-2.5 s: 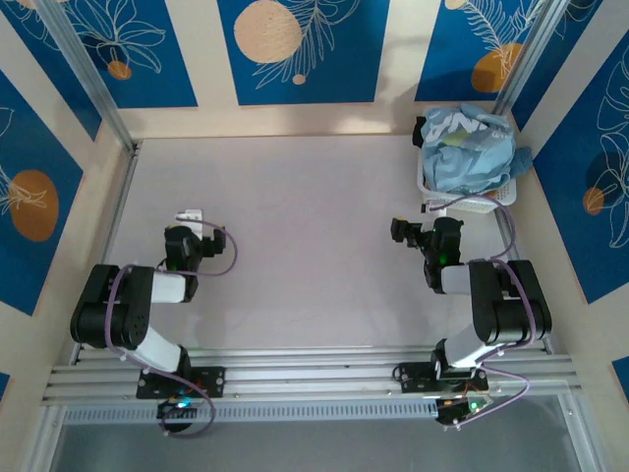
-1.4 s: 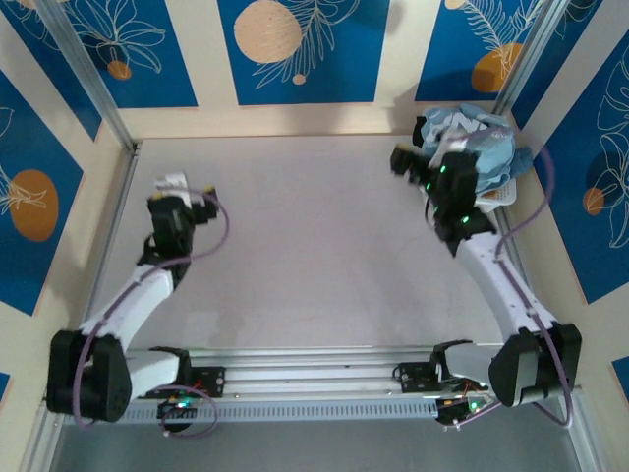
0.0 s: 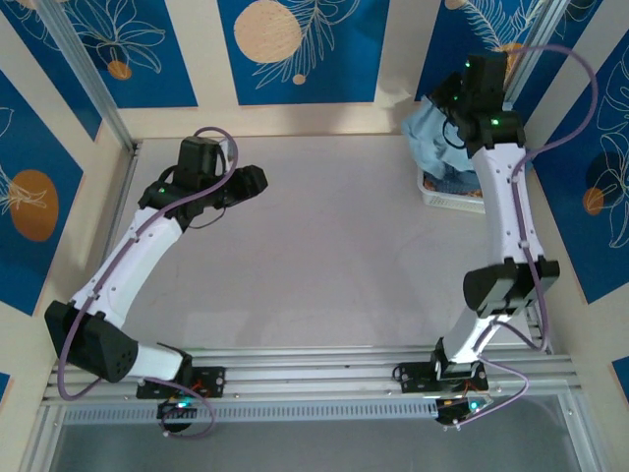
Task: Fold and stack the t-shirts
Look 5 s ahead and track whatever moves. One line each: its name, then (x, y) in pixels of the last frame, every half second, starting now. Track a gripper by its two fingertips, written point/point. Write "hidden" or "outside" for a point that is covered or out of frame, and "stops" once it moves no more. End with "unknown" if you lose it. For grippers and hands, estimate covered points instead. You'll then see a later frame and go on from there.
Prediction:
light blue t-shirt: (452, 140) (389, 189) (315, 246) (306, 253) (305, 251) (292, 240) (284, 242) (283, 241) (282, 240) (262, 224) (261, 196)
robot's left gripper: (248, 189)/(264, 181) (222, 195)/(241, 187) (218, 242)/(245, 235) (306, 295)/(334, 315) (312, 293)/(312, 293) (229, 248)/(229, 248) (201, 256)/(201, 256) (199, 253)/(199, 253) (198, 251)/(198, 251) (183, 191)/(183, 191) (115, 137)/(115, 137)
robot's right gripper: (445, 89)/(445, 90) (334, 99)/(335, 100) (277, 215)/(298, 219) (390, 220)/(408, 235) (397, 234)/(415, 248) (365, 249)/(381, 259) (352, 254)/(369, 268) (354, 235)/(366, 250) (358, 238)/(360, 240) (371, 170)/(372, 171) (425, 126)/(426, 126)

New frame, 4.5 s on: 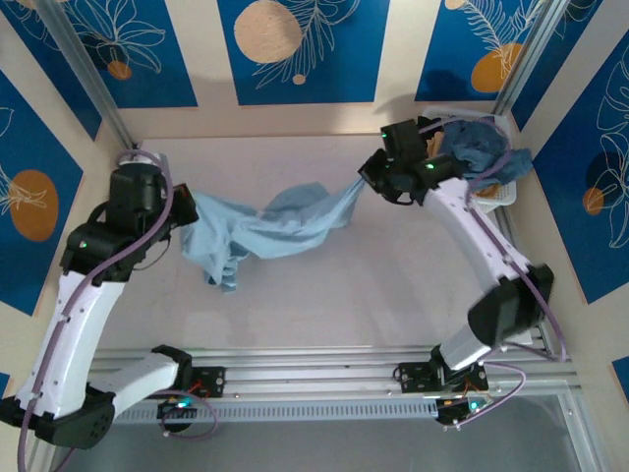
light blue t-shirt: (263, 226) (259, 196) (291, 202) (289, 216) (286, 218) (286, 218) (296, 221) (307, 223) stops
robot's left gripper: (186, 197)/(186, 197) (124, 144)/(124, 144) (174, 73)/(174, 72) (201, 124)/(225, 110) (175, 244)/(196, 230) (174, 281)/(191, 269) (175, 285)/(192, 274) (210, 324)/(227, 310) (224, 310)/(224, 310) (207, 307)/(207, 307) (208, 307)/(208, 307)
robot's right gripper: (369, 177)/(369, 177) (419, 130)/(420, 131) (416, 86)/(417, 87) (371, 118)/(384, 129) (357, 216)/(371, 226) (357, 263)/(366, 268) (398, 253)/(404, 259) (399, 244)/(411, 255) (410, 260)/(422, 273) (413, 269)/(424, 284) (407, 282)/(415, 294)

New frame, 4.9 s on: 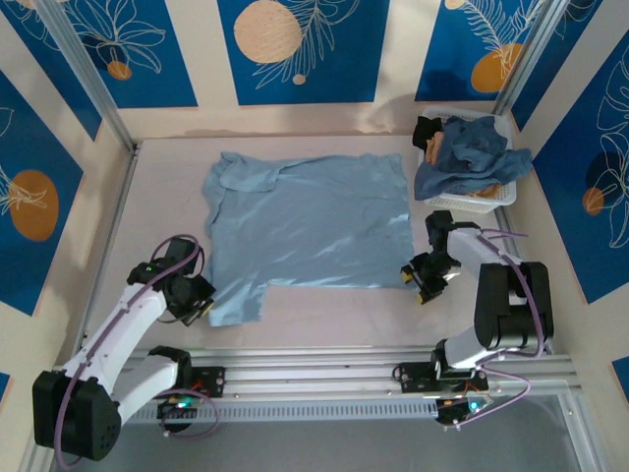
light blue t-shirt: (305, 227) (301, 220) (285, 171) (257, 197) (273, 188) (246, 130) (271, 192) (296, 228) (302, 233) (309, 236) (310, 236)
robot's left gripper: (207, 307)/(208, 307) (207, 272)/(207, 272) (166, 143)/(166, 143) (90, 93)/(90, 92) (150, 63)/(150, 63) (80, 23)/(80, 23) (207, 251)/(207, 251) (225, 292)/(225, 292) (223, 296)/(223, 296) (227, 299)/(227, 299) (220, 311)/(227, 305)
robot's right gripper: (407, 282)/(418, 297) (399, 238)/(399, 239) (409, 141)/(409, 141) (432, 133)/(433, 133) (389, 91)/(389, 91) (417, 38)/(417, 39) (389, 215)/(390, 216) (423, 271)/(424, 271) (426, 290)/(426, 290) (434, 294)/(435, 294) (433, 295)/(434, 296)

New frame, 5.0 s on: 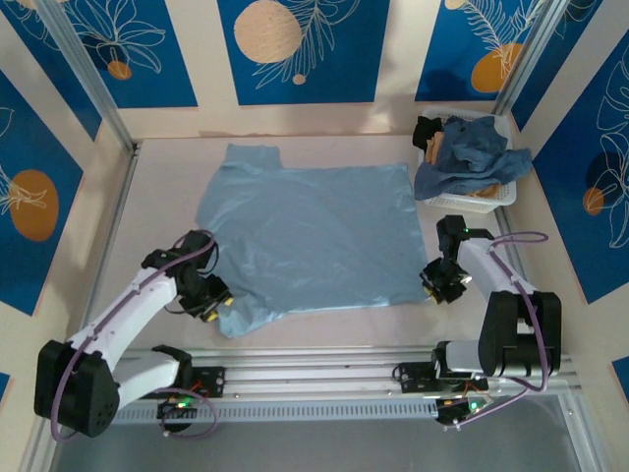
light blue t-shirt: (310, 236) (310, 236) (306, 222) (305, 214) (305, 214) (304, 215) (302, 222) (300, 223) (299, 226) (300, 231) (305, 228)
robot's left gripper: (217, 313)/(227, 303) (212, 253)/(222, 243) (214, 234)/(224, 226) (194, 214)/(211, 202) (210, 293)/(223, 282) (221, 296)/(222, 296) (219, 309)/(219, 309) (218, 312)/(218, 312) (216, 313)/(216, 313) (209, 306)/(210, 306) (213, 255)/(213, 255)
robot's right gripper: (432, 294)/(435, 297) (394, 247)/(405, 255) (371, 234)/(382, 240) (370, 221)/(385, 229) (404, 263)/(418, 275) (422, 268)/(433, 281) (419, 269)/(423, 276) (418, 284)/(425, 296) (418, 283)/(419, 284) (421, 296)/(421, 297) (420, 285)/(421, 286)

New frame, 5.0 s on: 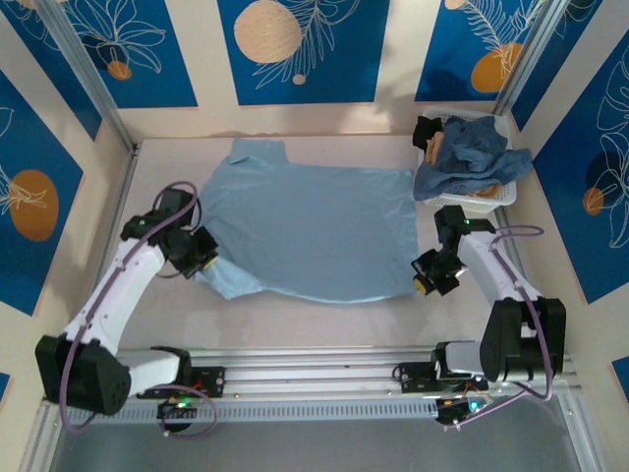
light blue t-shirt: (305, 228) (304, 213) (305, 210) (304, 209) (304, 208) (304, 208) (304, 208) (304, 214) (303, 232) stops
robot's left gripper: (212, 260)/(212, 260) (220, 213)/(221, 213) (219, 204)/(219, 204) (214, 199)/(216, 199) (177, 244)/(194, 228) (197, 260)/(203, 245) (199, 251)/(199, 251) (188, 254)/(188, 254) (186, 284)/(186, 284) (173, 258)/(183, 242) (209, 254)/(213, 247)
robot's right gripper: (420, 288)/(421, 289) (420, 255)/(421, 256) (420, 241)/(420, 241) (415, 234)/(416, 234) (413, 234)/(427, 250) (411, 256)/(421, 273) (412, 266)/(412, 267) (422, 268)/(422, 269) (424, 287)/(425, 287) (415, 261)/(427, 271) (385, 253)/(398, 260)

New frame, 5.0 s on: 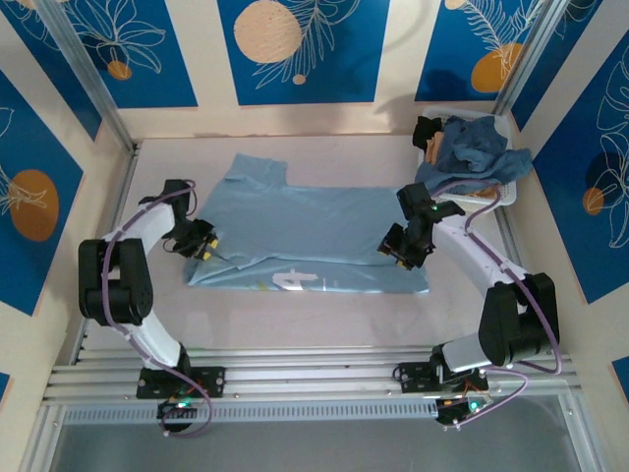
robot's left gripper: (209, 254)/(214, 248) (217, 255)/(222, 248) (220, 233)/(220, 233) (232, 211)/(233, 210) (224, 216)/(236, 206) (243, 245)/(254, 235) (252, 233)/(252, 233) (239, 248)/(251, 239) (248, 240)/(248, 240) (262, 217)/(262, 217) (257, 221)/(272, 214)
robot's right gripper: (385, 253)/(397, 261) (384, 257)/(396, 264) (385, 259)/(396, 266) (384, 259)/(394, 266) (384, 261)/(394, 268) (383, 260)/(393, 267) (386, 260)/(396, 267) (374, 255)/(387, 267) (365, 238)/(377, 251) stops

